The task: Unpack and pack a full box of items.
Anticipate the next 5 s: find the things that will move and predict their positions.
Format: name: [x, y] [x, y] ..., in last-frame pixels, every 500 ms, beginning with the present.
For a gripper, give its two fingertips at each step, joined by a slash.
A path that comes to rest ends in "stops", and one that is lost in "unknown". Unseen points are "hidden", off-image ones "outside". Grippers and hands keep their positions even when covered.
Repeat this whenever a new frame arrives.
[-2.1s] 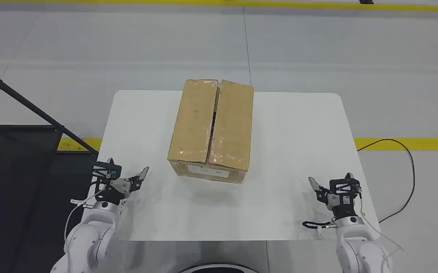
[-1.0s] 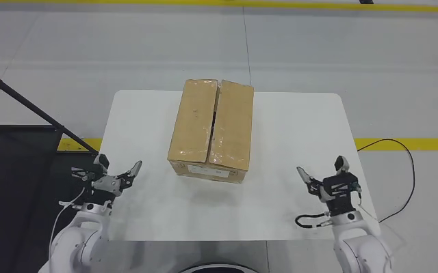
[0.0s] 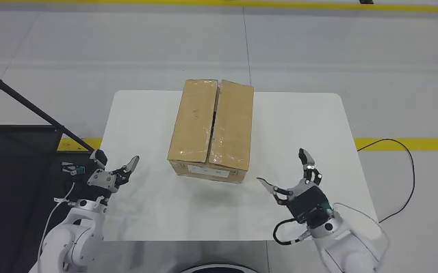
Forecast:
brown cardboard box: [212, 132] [212, 132] [212, 132] [212, 132] [211, 133] [210, 134] [209, 137] [209, 142] [210, 145] [214, 146] [220, 147]
robot's left gripper: [96, 152]/[139, 157] [99, 150]/[142, 154] [99, 150]/[142, 154] [99, 150]/[142, 154] [99, 150]/[142, 154] [99, 149]/[142, 154] [108, 150]/[149, 160] [126, 155]/[164, 171] [136, 159]/[173, 178] [148, 161]/[183, 182] [162, 162]/[196, 188]
robot's right gripper: [255, 180]/[303, 148] [211, 180]/[243, 142] [206, 170]/[228, 139] [209, 162]/[217, 148] [207, 162]/[213, 151] [206, 159]/[206, 159] [204, 168]/[204, 168] [212, 172]/[212, 172] [208, 189]/[220, 169] [209, 206]/[241, 167] [217, 201]/[251, 164]

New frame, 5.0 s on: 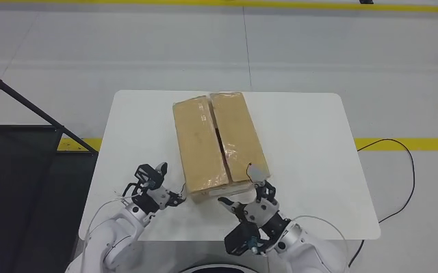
brown cardboard box: [220, 147] [221, 147] [222, 147] [224, 147] [225, 146] [226, 146] [227, 146] [228, 145] [231, 144] stops
robot's left gripper: [162, 162]/[196, 188] [176, 165]/[206, 195] [167, 166]/[196, 197] [175, 165]/[203, 197] [186, 166]/[212, 200] [190, 169]/[214, 206] [197, 179]/[214, 222] [208, 182]/[223, 226] [220, 183]/[232, 229] [210, 177]/[223, 224] [156, 152]/[179, 190]
robot's right gripper: [217, 201]/[251, 164] [236, 185]/[283, 155] [241, 181]/[290, 151] [245, 179]/[296, 149] [245, 179]/[297, 150] [246, 182]/[294, 152] [255, 175]/[303, 151] [264, 177]/[308, 156] [263, 182]/[301, 159] [267, 177]/[293, 166] [265, 175]/[284, 169]

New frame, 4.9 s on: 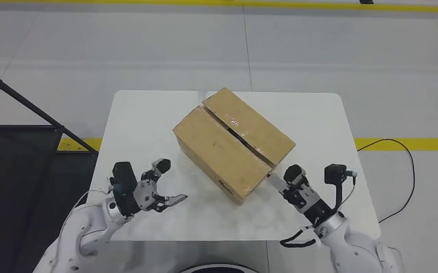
brown cardboard box: [232, 144] [232, 144] [231, 145] [232, 146] [232, 149] [233, 151] [234, 155] [236, 158] [236, 158] [235, 157] [233, 156]
robot's left gripper: [166, 157]/[187, 199] [143, 148]/[170, 180] [140, 148]/[167, 179] [138, 147]/[165, 179] [122, 139]/[154, 162] [113, 129]/[149, 139] [134, 118]/[170, 133] [150, 120]/[183, 138] [154, 123]/[186, 144] [154, 128]/[185, 151] [148, 131]/[179, 153]
robot's right gripper: [267, 176]/[289, 168] [261, 174]/[270, 173] [257, 177]/[263, 173] [245, 180]/[254, 172] [243, 171]/[246, 169] [245, 176]/[246, 176] [253, 186]/[253, 186] [262, 191]/[268, 181] [307, 172]/[311, 173] [292, 157]/[297, 163] [286, 146]/[291, 154]

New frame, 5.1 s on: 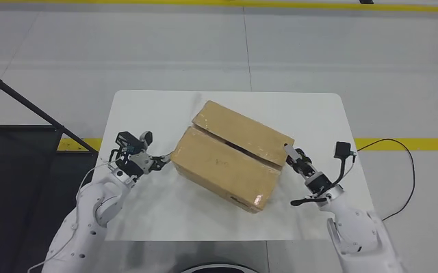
robot's left gripper: [147, 131]/[178, 154] [143, 137]/[174, 161] [144, 139]/[176, 165] [135, 129]/[171, 148] [153, 132]/[186, 155] [160, 144]/[189, 172] [165, 151]/[193, 182] [144, 127]/[180, 148] [162, 112]/[195, 133] [152, 107]/[188, 125] [121, 119]/[164, 132]
robot's right gripper: [284, 144]/[290, 152] [289, 138]/[296, 147] [297, 144]/[303, 150] [300, 148]/[305, 154] [305, 153]/[309, 158] [317, 151]/[318, 154] [320, 153]/[319, 155] [321, 156]/[320, 158] [330, 161]/[327, 163] [326, 155]/[324, 158] [322, 152]/[321, 155]

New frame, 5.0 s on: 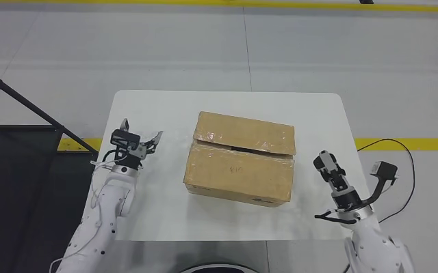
robot's left gripper: [121, 119]/[164, 132] [98, 141]/[144, 149] [74, 154]/[122, 154] [58, 166]/[106, 160] [52, 171]/[100, 162] [57, 166]/[108, 166] [60, 162]/[109, 161] [88, 150]/[122, 152] [97, 151]/[127, 154] [116, 151]/[136, 153] [123, 153]/[142, 157]
robot's right gripper: [322, 152]/[321, 155] [315, 152]/[314, 153] [312, 153]/[311, 154] [309, 151]/[309, 151] [307, 150]/[307, 150] [298, 157]/[302, 153] [297, 157]/[302, 153] [314, 162]/[300, 158] [318, 161]/[300, 160] [309, 156]/[294, 161] [324, 178]/[292, 173]

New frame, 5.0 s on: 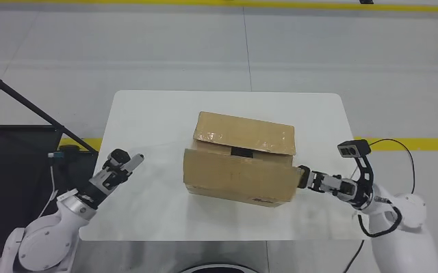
robot's left gripper: [123, 153]/[142, 157] [142, 162]/[163, 182] [157, 176]/[182, 200] [160, 179]/[184, 203] [160, 179]/[184, 203] [162, 179]/[186, 202] [163, 179]/[187, 203] [163, 180]/[187, 204] [163, 182]/[187, 207] [163, 180]/[187, 204] [141, 164]/[170, 173]
robot's right gripper: [324, 178]/[292, 173] [322, 219]/[285, 203] [305, 223]/[276, 207] [334, 169]/[286, 172] [324, 160]/[282, 169] [301, 143]/[276, 164] [307, 121]/[278, 144] [307, 85]/[282, 109] [291, 80]/[278, 106] [292, 80]/[278, 104] [263, 114]/[253, 135]

